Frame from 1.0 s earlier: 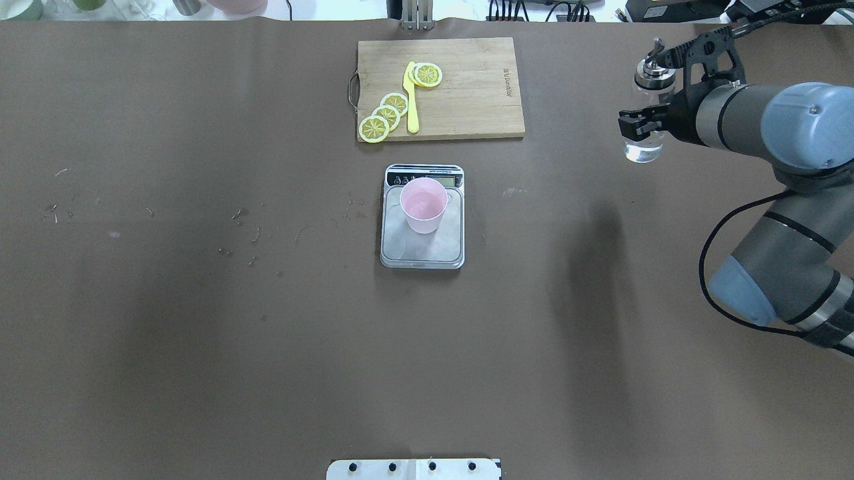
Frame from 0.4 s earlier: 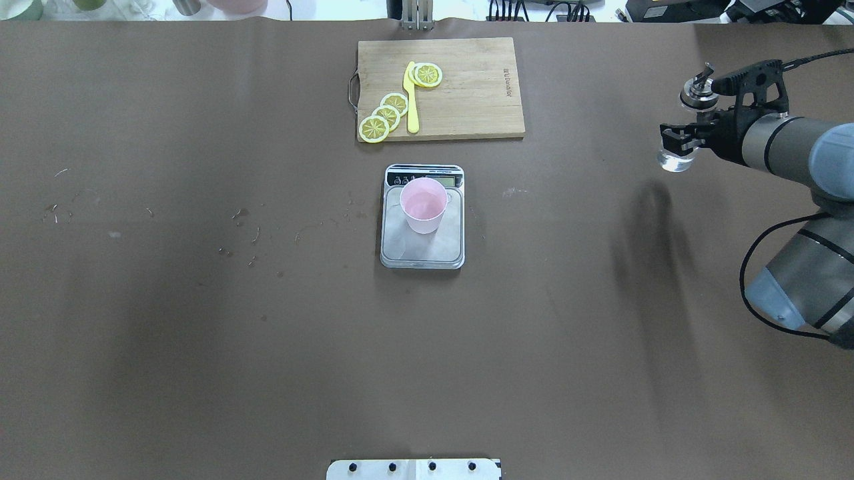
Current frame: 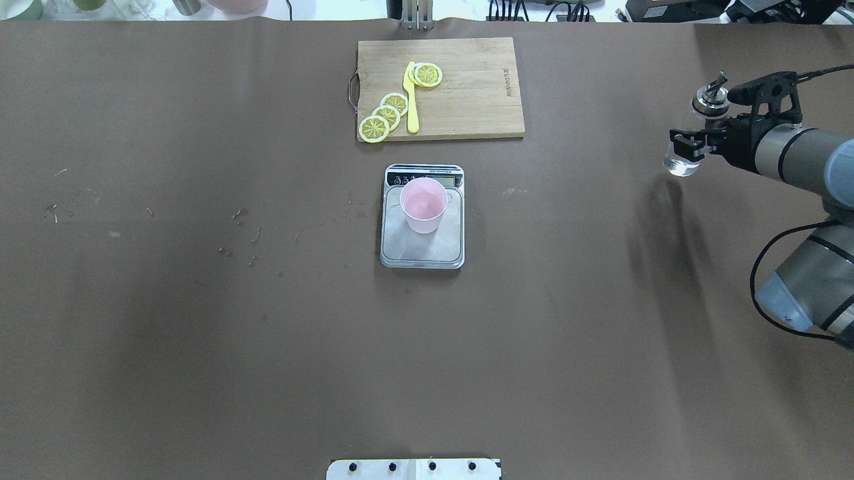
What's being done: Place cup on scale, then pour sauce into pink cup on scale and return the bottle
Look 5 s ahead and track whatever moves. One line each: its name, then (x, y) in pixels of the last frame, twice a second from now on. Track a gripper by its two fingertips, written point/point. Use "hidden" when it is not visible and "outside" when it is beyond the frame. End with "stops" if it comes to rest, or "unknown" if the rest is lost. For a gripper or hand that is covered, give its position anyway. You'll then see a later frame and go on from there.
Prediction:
clear glass bottle with metal spout: (695, 133) (696, 135) (697, 137) (695, 138) (694, 139) (694, 139) (689, 148) stops
robot's right gripper: (672, 135)/(704, 123) (673, 134)/(705, 124) (675, 138)/(706, 128) (674, 139)/(704, 129) (673, 139)/(703, 128) (672, 139)/(702, 128) (669, 140)/(708, 126) (672, 145)/(715, 129) (681, 152)/(723, 137) (677, 156)/(719, 141) (675, 163)/(717, 148)

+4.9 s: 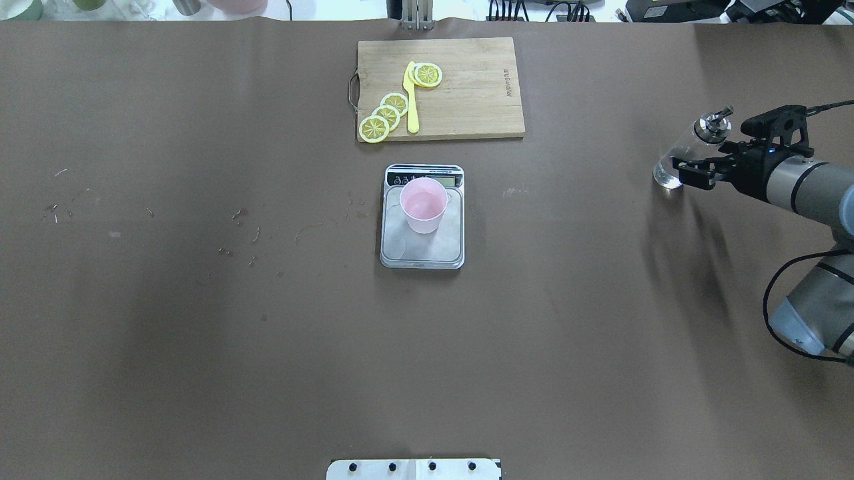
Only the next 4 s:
robot's right gripper: (674, 161)/(716, 146) (688, 174)/(730, 158) (731, 201)/(776, 184) (780, 227)/(828, 209) (851, 206)/outside outside outside outside outside

